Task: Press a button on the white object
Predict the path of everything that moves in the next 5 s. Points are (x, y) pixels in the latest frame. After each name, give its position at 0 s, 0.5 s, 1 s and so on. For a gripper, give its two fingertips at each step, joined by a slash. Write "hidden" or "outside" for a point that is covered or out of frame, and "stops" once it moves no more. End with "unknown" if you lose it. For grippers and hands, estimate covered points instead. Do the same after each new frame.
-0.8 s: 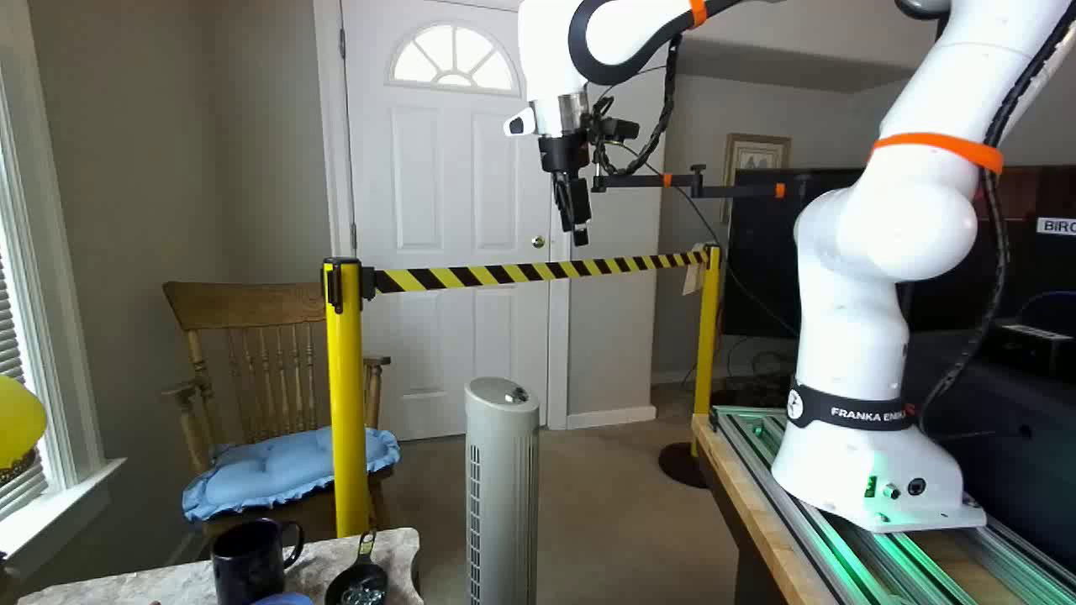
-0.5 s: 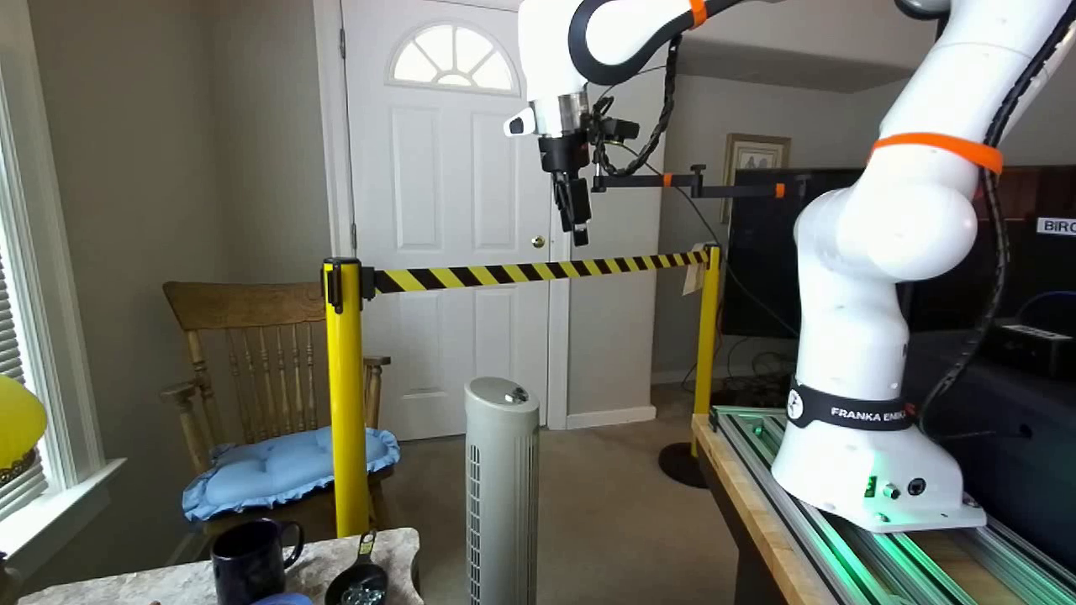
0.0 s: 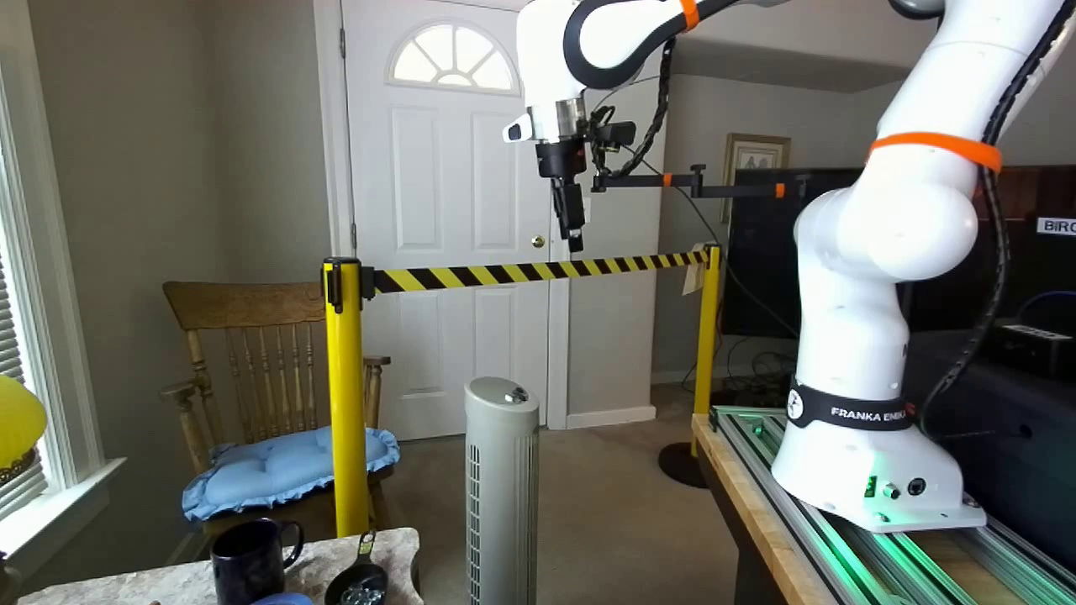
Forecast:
gripper: (567, 238)/(576, 251) (531, 300)/(529, 308) (509, 340)/(509, 340) (516, 344)/(516, 344) (514, 344)/(514, 344) (510, 353)/(510, 353) (517, 369)/(517, 369) (518, 378)/(518, 378) (517, 388)/(517, 388) stops

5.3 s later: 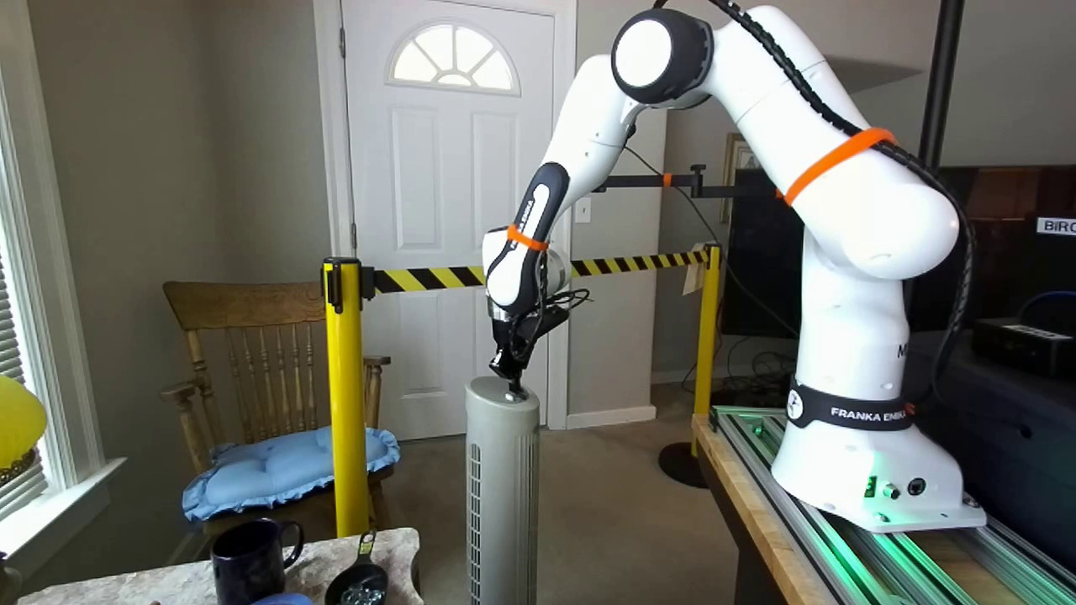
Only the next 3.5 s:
gripper: (515, 390)/(515, 390) (510, 393)/(510, 393) (512, 393)/(512, 394) (516, 394)/(515, 394) (514, 392)/(513, 392) (538, 373)/(538, 373) (548, 334)/(543, 338) (550, 288)/(535, 296)

